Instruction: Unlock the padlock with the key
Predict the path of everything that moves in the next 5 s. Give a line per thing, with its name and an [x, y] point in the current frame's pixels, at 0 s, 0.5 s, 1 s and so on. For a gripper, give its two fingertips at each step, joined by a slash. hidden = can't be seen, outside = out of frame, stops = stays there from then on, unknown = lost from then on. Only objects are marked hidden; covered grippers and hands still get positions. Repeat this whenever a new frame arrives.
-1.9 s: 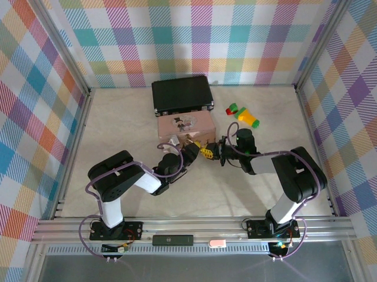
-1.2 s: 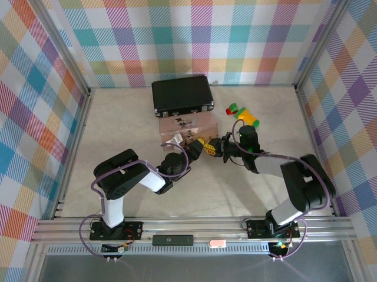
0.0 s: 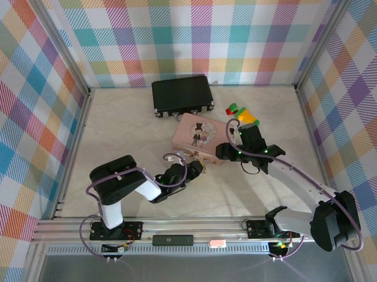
brass padlock: [199, 162] [195, 157] hidden hidden hidden hidden [191, 155] stops
small metal key: [204, 172] hidden hidden hidden hidden hidden hidden [193, 167] [194, 166] stops
robot's left gripper: [197, 167]/[202, 164] [170, 159]/[180, 152] [152, 159]/[163, 150] [154, 163]/[165, 154] [158, 162]/[168, 154] [165, 162]/[174, 154] [181, 162]/[188, 157] [187, 156]/[190, 153] [192, 153]/[193, 152] stops
robot's right gripper: [217, 152]/[227, 152] [197, 170]/[209, 166] [194, 171]/[204, 166] [200, 169]/[204, 167] [202, 171]/[205, 169] [203, 167]/[204, 166] [197, 168]/[198, 167] [196, 164]/[196, 164] [196, 162]/[196, 162] [197, 162]/[197, 162] [202, 146]/[212, 145]

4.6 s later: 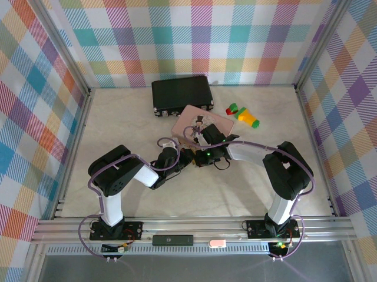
brass padlock: [191, 155] [191, 155] [191, 155] [190, 153] [187, 151] [180, 147] [168, 147] [152, 158] [155, 161] [158, 165] [158, 165]
small metal key: [196, 165] [196, 164] [197, 163] [196, 161] [192, 156] [184, 152] [172, 152] [155, 164] [159, 168] [163, 172] [163, 172]
robot's left gripper: [194, 152]/[194, 152] [193, 152]/[193, 152] [192, 151]/[192, 151] [188, 149]/[188, 149] [183, 147]/[184, 147] [175, 141]/[175, 141] [164, 133]/[164, 133] [151, 154]/[151, 154] [152, 161]/[155, 160] [145, 156]/[160, 151] [116, 148]/[137, 142]
robot's right gripper: [197, 162]/[197, 162] [207, 142]/[219, 143] [217, 140]/[230, 145] [217, 140]/[227, 146] [217, 140]/[226, 146] [217, 139]/[227, 145] [218, 135]/[231, 139] [233, 135]/[249, 137] [244, 138]/[261, 142] [253, 136]/[269, 138] [252, 136]/[272, 137]

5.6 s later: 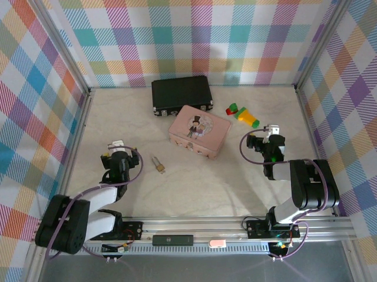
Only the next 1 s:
robot's left gripper: [109, 153]/[130, 149] [116, 146]/[136, 143] [117, 139]/[137, 136]

